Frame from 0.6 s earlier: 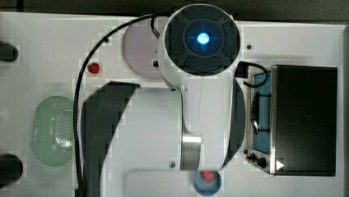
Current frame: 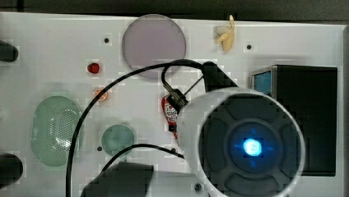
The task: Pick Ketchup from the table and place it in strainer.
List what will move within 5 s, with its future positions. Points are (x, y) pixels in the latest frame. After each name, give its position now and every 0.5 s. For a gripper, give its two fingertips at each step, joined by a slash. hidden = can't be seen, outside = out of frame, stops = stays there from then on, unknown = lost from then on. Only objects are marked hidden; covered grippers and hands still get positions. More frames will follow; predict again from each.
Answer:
red ketchup bottle: (172, 118) (172, 118) (172, 118) (172, 118) hidden hidden hidden hidden (114, 104) (59, 124) (49, 126)
gripper: (211, 136)/(181, 106) (203, 132)/(176, 113) (194, 123)/(167, 118) (190, 112)/(165, 111) (189, 117)/(166, 118) (185, 120)/(165, 123) (182, 119)/(167, 121) (181, 108)/(160, 110) (122, 104)/(99, 108) (62, 127)/(39, 129) (59, 129)/(33, 128)

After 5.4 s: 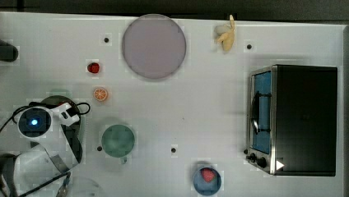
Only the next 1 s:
gripper: (70, 133)/(44, 129) (59, 132)/(28, 124) (79, 125)/(42, 108)

